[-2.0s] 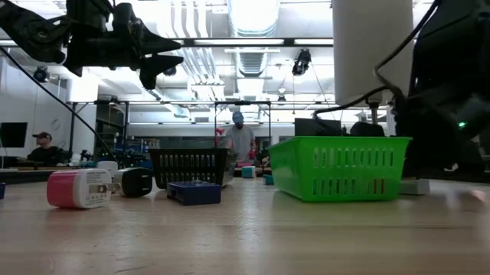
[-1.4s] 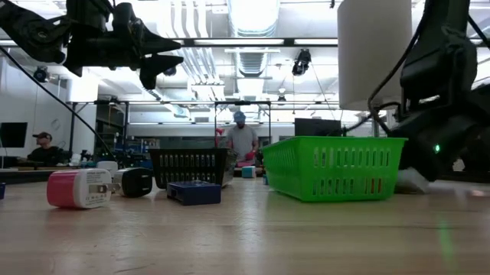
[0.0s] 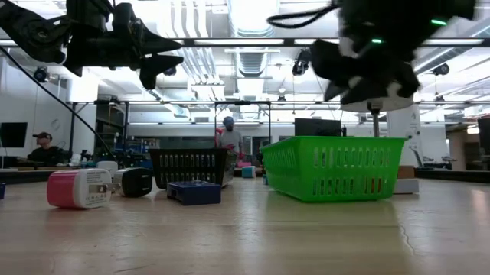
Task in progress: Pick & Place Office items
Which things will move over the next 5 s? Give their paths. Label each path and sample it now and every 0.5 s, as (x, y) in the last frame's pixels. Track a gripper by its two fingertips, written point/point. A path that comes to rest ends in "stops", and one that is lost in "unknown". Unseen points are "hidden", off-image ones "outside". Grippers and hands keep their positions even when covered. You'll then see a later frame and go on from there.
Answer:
robot's right gripper: (326, 98)/(341, 100) (269, 87)/(284, 91) (240, 117)/(255, 119) (233, 127)/(247, 131) (220, 137)/(234, 141) (218, 148)/(230, 153) (232, 127)/(241, 130) (239, 126)/(245, 128) (236, 143)/(241, 143) (241, 151)/(246, 152) (242, 152)/(246, 154)

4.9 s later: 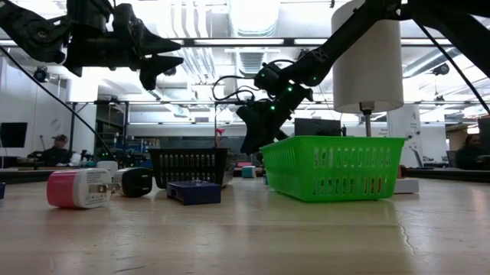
table lamp with white shade: (367, 92) (367, 92) (367, 92) (367, 92) (367, 92) (367, 92) (369, 92) (377, 94) (383, 95) (387, 96) (387, 96)
robot's right gripper: (242, 152)/(246, 154) (235, 145)/(235, 145) (259, 148)/(259, 148) (296, 160)/(296, 160) (319, 175)/(319, 175) (326, 177)/(326, 177) (343, 179)/(343, 179) (358, 180)/(358, 180) (369, 181)/(369, 181) (368, 179)/(368, 179) (363, 177)/(363, 177)

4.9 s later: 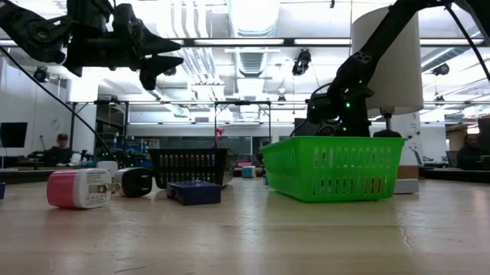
robot's right gripper: (365, 178)/(365, 178) (351, 178)/(351, 178) (278, 134)/(278, 134) (265, 124)/(265, 124) (241, 147)/(241, 147) (245, 159)/(245, 159) (248, 168)/(248, 168) (241, 160)/(241, 160) (247, 163)/(247, 163) (255, 173)/(255, 173) (257, 174)/(258, 174)

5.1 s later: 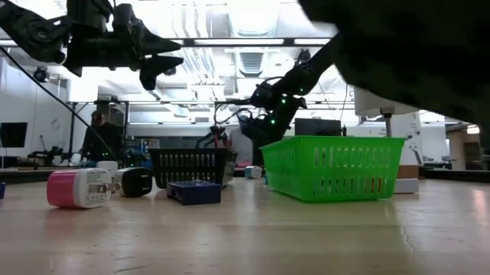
teal and white USB charger: (253, 172) (251, 172) (251, 172) (258, 172) (264, 172) (274, 172) (321, 172) (369, 172) (415, 173) (428, 174) (428, 174)
robot's right gripper: (252, 169)/(252, 169) (243, 160)/(243, 161) (248, 165)/(248, 165) (242, 163)/(242, 163) (249, 163)/(249, 163) (254, 162)/(254, 162) (252, 171)/(252, 171) (267, 174)/(267, 174) (251, 129)/(251, 129) (275, 90)/(275, 90) (307, 98)/(307, 98)

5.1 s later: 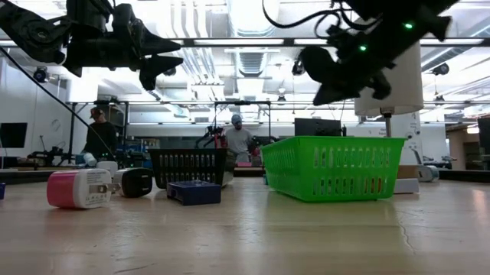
robot's right gripper: (315, 102)/(315, 102) (341, 105)/(341, 105) (387, 122)/(387, 122) (412, 125)/(415, 125) (402, 121)/(426, 124) (414, 124)/(445, 128) (410, 132)/(441, 135) (415, 145)/(445, 150) (412, 156)/(440, 161) (416, 164)/(443, 169) (416, 173)/(440, 178)

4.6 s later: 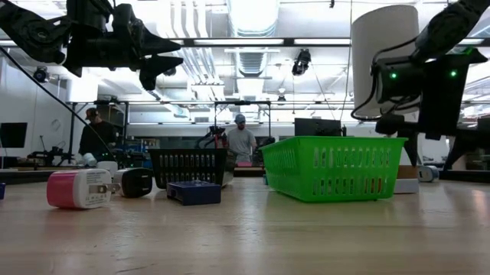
teal and white USB charger: (428, 173) (427, 173) (427, 173) (426, 173) (389, 143) (352, 113) (315, 82) (311, 124) (309, 137) hidden hidden
robot's right gripper: (416, 165)/(443, 170) (418, 173)/(440, 178) (423, 175)/(440, 178) (417, 175)/(434, 178) (380, 149)/(394, 152) (336, 96)/(346, 102) (309, 81)/(316, 90) (300, 139)/(309, 147) (302, 145)/(312, 151) (295, 136)/(309, 145) (291, 129)/(307, 139)

